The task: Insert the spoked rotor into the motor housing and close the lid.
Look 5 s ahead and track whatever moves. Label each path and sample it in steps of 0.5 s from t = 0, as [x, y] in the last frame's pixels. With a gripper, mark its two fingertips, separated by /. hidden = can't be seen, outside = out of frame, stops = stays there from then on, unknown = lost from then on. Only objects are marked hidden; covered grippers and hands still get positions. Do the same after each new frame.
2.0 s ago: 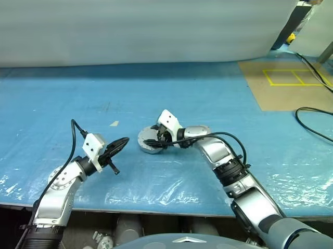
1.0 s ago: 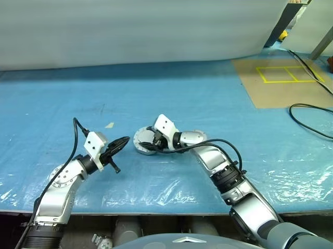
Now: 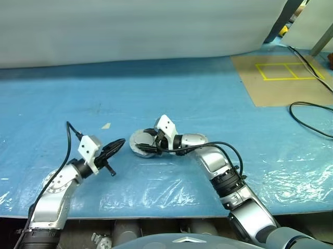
round silver lid: [143, 141] [144, 141] [146, 139] [147, 137] [149, 134] [148, 134] [151, 133] [153, 131] [153, 130] [151, 129] [150, 133]
silver motor housing: [143, 144] [144, 144] [146, 142] [147, 140] [149, 136] [149, 136] [151, 135] [154, 134] [152, 133] [150, 132] [149, 136]
left gripper: [125, 140]/[124, 139] [124, 146]/[122, 145] [127, 146]/[126, 145] [129, 146]/[128, 145] [131, 146]/[129, 145] [131, 144]/[130, 143] [133, 143]/[131, 142] [137, 141]/[135, 140] [139, 140]/[137, 139] [137, 140]/[136, 139] [131, 138]/[129, 137]
right gripper: [135, 145]/[143, 131] [137, 143]/[145, 129] [139, 142]/[147, 128] [140, 141]/[148, 126] [142, 138]/[149, 123] [141, 140]/[148, 124] [143, 137]/[151, 123] [146, 134]/[155, 122] [147, 132]/[155, 120] [144, 132]/[152, 119] [143, 136]/[151, 122]

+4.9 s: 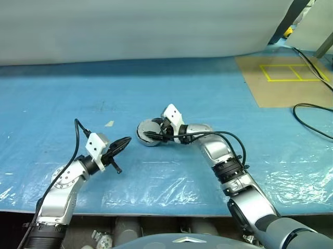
round silver lid: [150, 130] [150, 143] [149, 141] [147, 141] [145, 142] [144, 141] [145, 140] [144, 139] [145, 138] [146, 137] [149, 137]
silver motor housing: [149, 133] [149, 146] [148, 144] [146, 144] [145, 144] [145, 144] [145, 143] [145, 142] [145, 140] [147, 140] [150, 140]
left gripper: [131, 138]/[130, 137] [129, 139]/[127, 137] [129, 146]/[127, 145] [128, 149]/[127, 148] [128, 150]/[126, 149] [128, 149]/[127, 148] [129, 148]/[128, 147] [130, 147]/[128, 146] [132, 144]/[130, 143] [138, 140]/[136, 139] [141, 138]/[139, 137]
right gripper: [143, 133]/[151, 120] [145, 148]/[149, 131] [143, 143]/[150, 129] [140, 143]/[148, 130] [137, 144]/[146, 130] [136, 144]/[146, 130] [137, 144]/[146, 129] [137, 144]/[145, 128] [137, 143]/[145, 127] [138, 142]/[146, 127] [141, 141]/[150, 124]

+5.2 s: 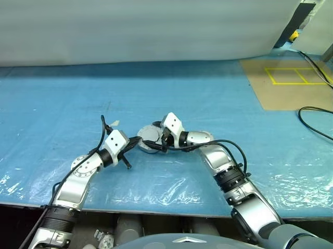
round silver lid: [150, 137] [150, 134] [148, 134] [146, 133] [146, 131] [144, 124] [144, 112] [139, 109] [134, 110] [134, 111] [121, 109]
silver motor housing: [151, 140] [150, 137] [149, 137] [147, 136] [146, 133] [145, 127] [144, 115] [140, 112] [135, 112] [134, 113] [121, 111]
left gripper: [142, 137]/[140, 136] [143, 138]/[141, 137] [143, 139]/[141, 139] [140, 138]/[139, 137] [139, 135]/[138, 134] [132, 125]/[130, 125] [129, 115]/[130, 118] [133, 109]/[133, 116] [133, 106]/[132, 114] [130, 105]/[130, 112] [114, 104]/[115, 110]
right gripper: [142, 141]/[152, 123] [149, 134]/[158, 127] [152, 131]/[157, 133] [153, 130]/[157, 134] [153, 129]/[157, 133] [153, 122]/[156, 127] [153, 111]/[156, 117] [149, 108]/[151, 114] [145, 109]/[147, 116] [143, 107]/[146, 116] [142, 104]/[146, 114]

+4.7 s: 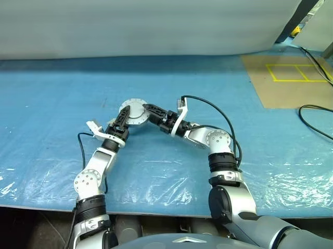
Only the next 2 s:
round silver lid: [134, 112] [112, 107] [103, 111] [95, 114] [88, 116]
silver motor housing: [135, 113] [112, 110] [104, 113] [96, 116] [89, 118]
left gripper: [129, 105]/[129, 112] [105, 103]/[106, 109] [99, 103]/[93, 109] [93, 104]/[81, 109] [108, 108]/[88, 107]
right gripper: [143, 105]/[146, 116] [142, 104]/[146, 114] [143, 110]/[150, 114] [144, 115]/[153, 114] [150, 122]/[161, 114]

